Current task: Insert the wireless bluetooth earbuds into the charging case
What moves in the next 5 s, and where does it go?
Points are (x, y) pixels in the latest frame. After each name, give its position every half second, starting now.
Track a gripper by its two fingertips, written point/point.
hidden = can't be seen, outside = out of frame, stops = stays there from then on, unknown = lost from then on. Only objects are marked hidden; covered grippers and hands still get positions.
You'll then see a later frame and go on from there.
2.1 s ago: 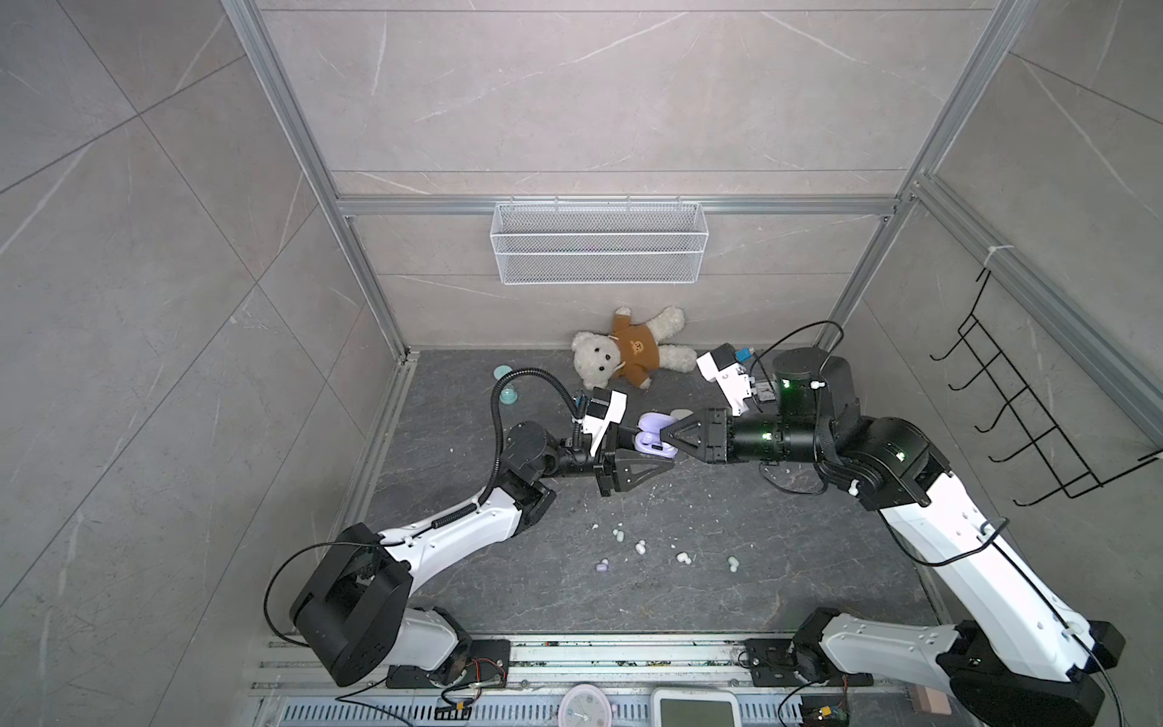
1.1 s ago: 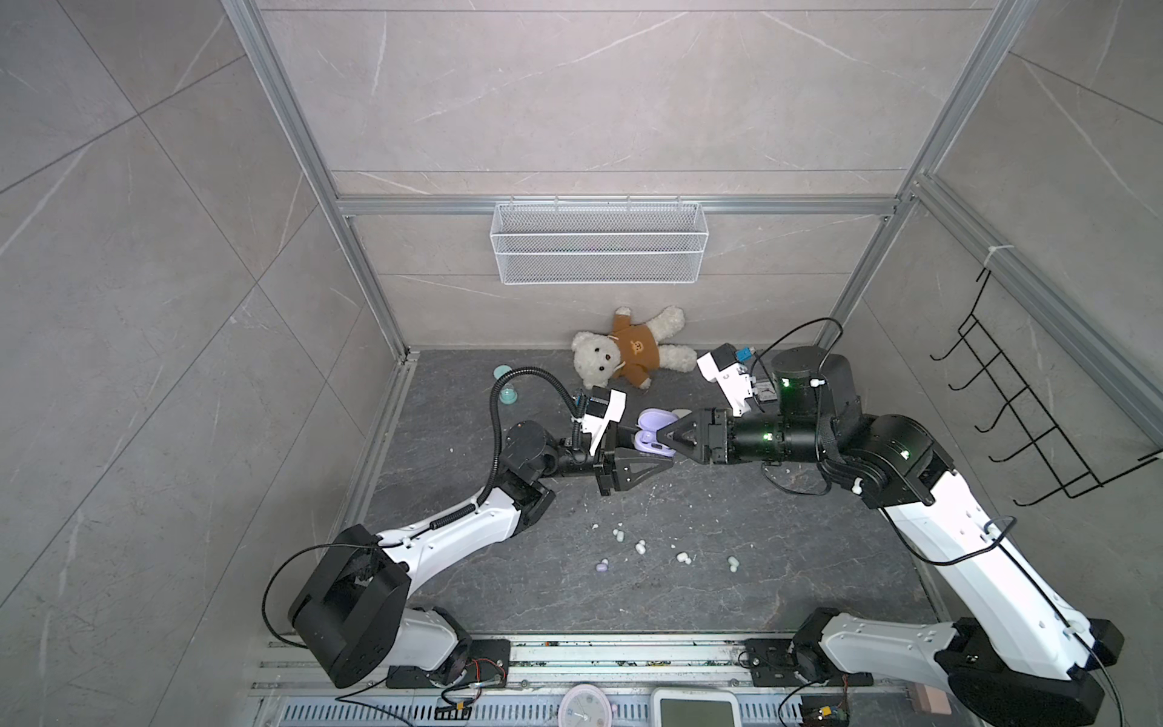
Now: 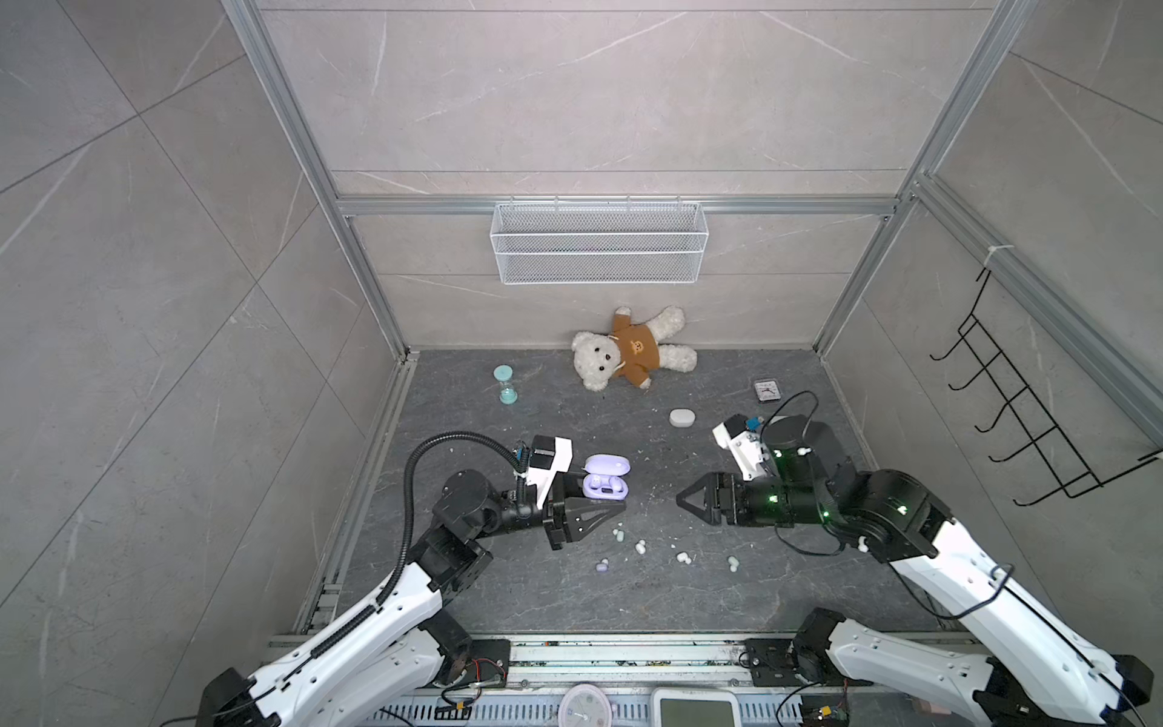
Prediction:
purple charging case: (605, 478) (576, 503) (558, 513) stops
purple earbud: (596, 485) (567, 513) (547, 522) stops
left gripper: (625, 507)/(618, 482) (598, 534)/(591, 509) (580, 543)/(573, 518) stops
right gripper: (676, 500)/(678, 494) (622, 562)/(618, 551) (598, 575)/(592, 561) (589, 580)/(584, 567) (587, 575)/(581, 563) (589, 566)/(584, 555) (592, 560)/(586, 548) (595, 557)/(588, 545) (600, 553)/(593, 542) (600, 557)/(596, 546) (602, 560)/(599, 550)

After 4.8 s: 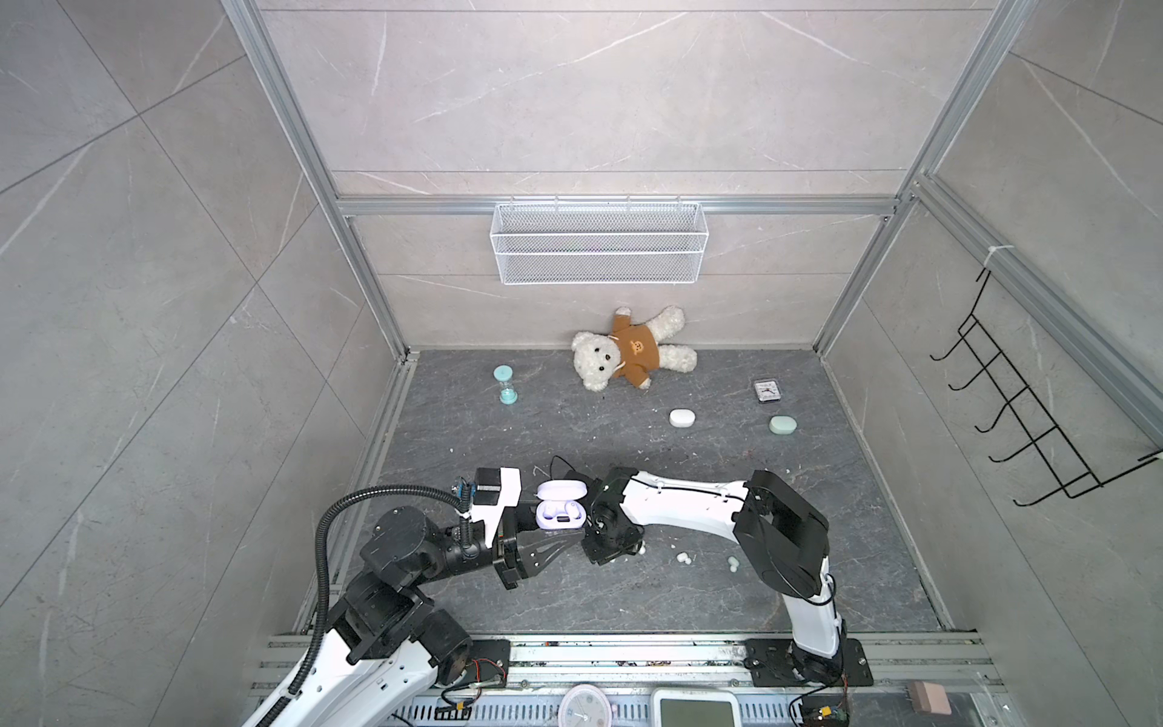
purple charging case: (560, 505) (560, 505) (563, 502) (575, 492) (607, 468) (633, 447) (649, 432) stops
purple earbud: (551, 514) (549, 514) (552, 511) (564, 501) (598, 475) (624, 454) (640, 438) (644, 431) (643, 431) hidden hidden
left gripper: (583, 536)/(576, 511) (582, 536)/(575, 510) (585, 533)/(577, 508) (596, 522)/(589, 497) (626, 495)/(619, 472) (652, 473)/(644, 451) (669, 459)/(660, 436) stops
right gripper: (602, 560)/(598, 549) (603, 560)/(600, 551) (606, 559)/(603, 551) (630, 544)/(627, 536) (675, 498)/(672, 492) (677, 460)/(677, 454) (657, 435)/(659, 430) (641, 428)/(643, 423) stops

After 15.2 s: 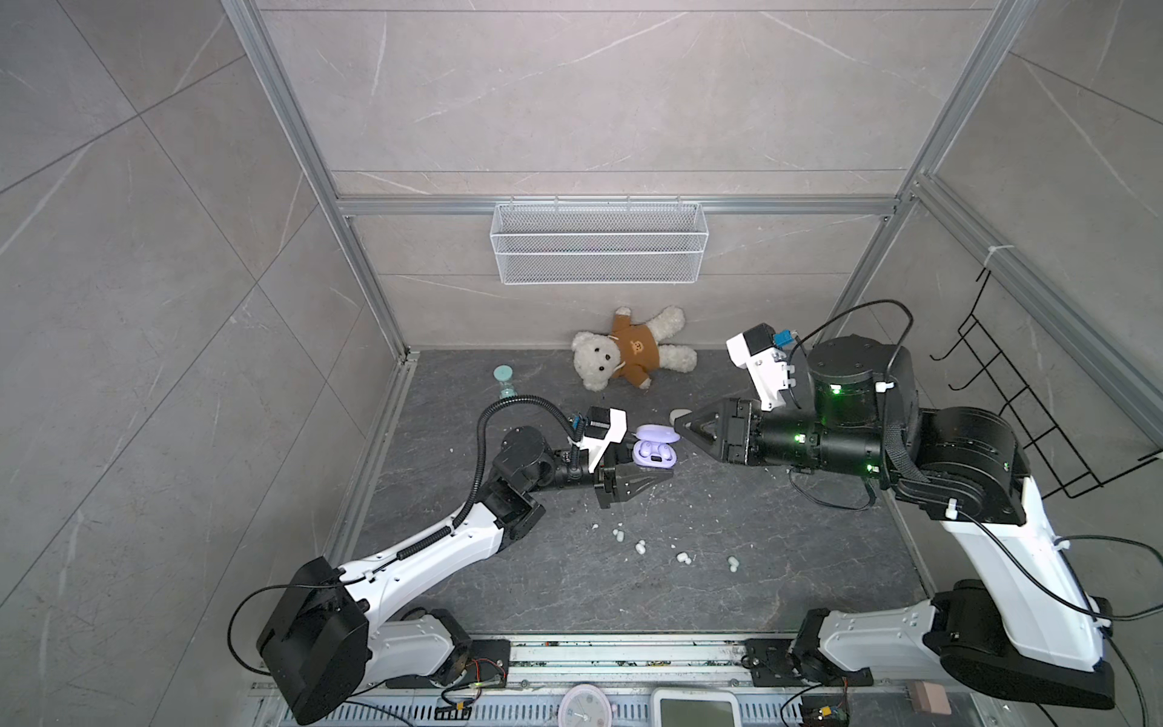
purple charging case: (654, 447) (653, 454) (652, 462) (654, 473) (656, 482) (655, 482) (654, 482) (709, 495) (761, 512) (769, 533) (769, 533)
left gripper: (674, 474)/(665, 451) (672, 477)/(664, 453) (670, 482)/(663, 458) (670, 493)/(664, 469) (671, 502)/(665, 476) (671, 502)/(664, 476) (672, 502)/(662, 473) (658, 504)/(647, 489) (643, 504)/(632, 501) (633, 492)/(625, 490) (630, 489)/(623, 487)
right gripper: (674, 425)/(676, 420) (652, 433)/(653, 427) (641, 454)/(642, 447) (642, 474)/(644, 459) (640, 484)/(644, 462) (637, 485)/(642, 464) (636, 485)/(642, 465) (702, 500)/(695, 480) (766, 519)/(747, 499) (777, 533)/(753, 513) (780, 494)/(754, 475)

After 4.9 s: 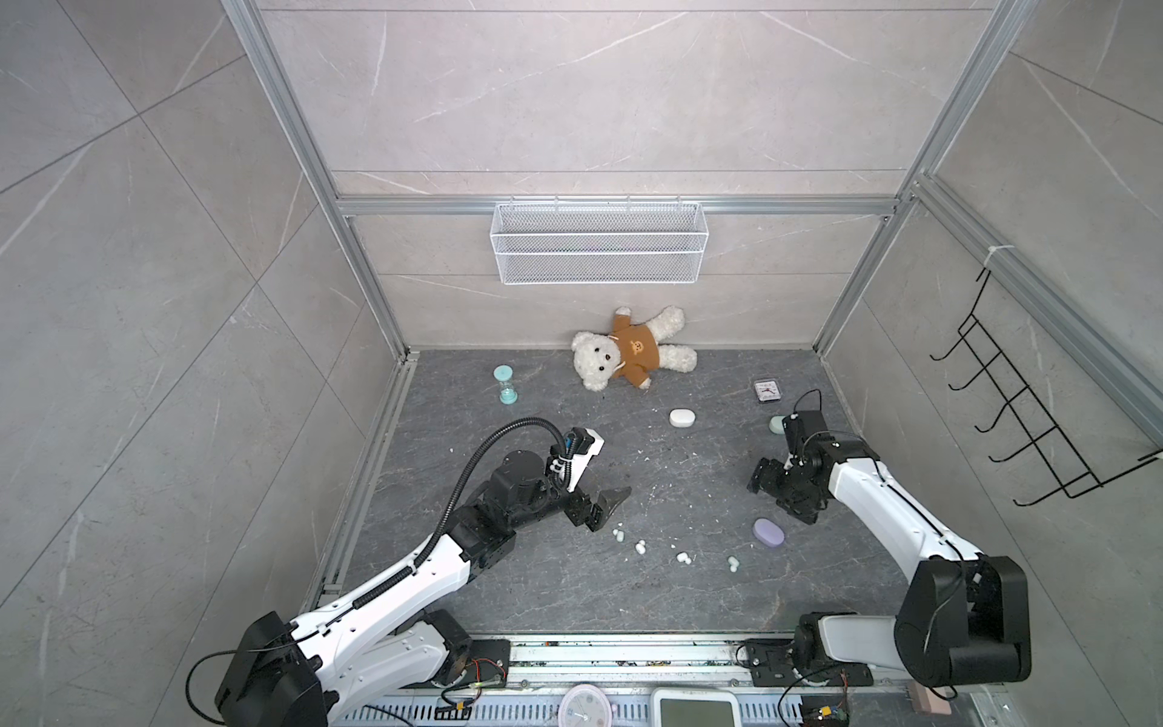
mint green charging case: (781, 425) hidden (781, 425) (777, 425) (768, 425) (742, 424) hidden (734, 420) stops
right gripper: (776, 503)/(750, 485) (794, 454)/(767, 433) (798, 432)/(775, 409) (792, 427)/(767, 402) (783, 427)/(753, 400) (751, 431)/(718, 411) (734, 426)/(700, 409) (747, 415)/(715, 408) (747, 418)/(715, 417) stops

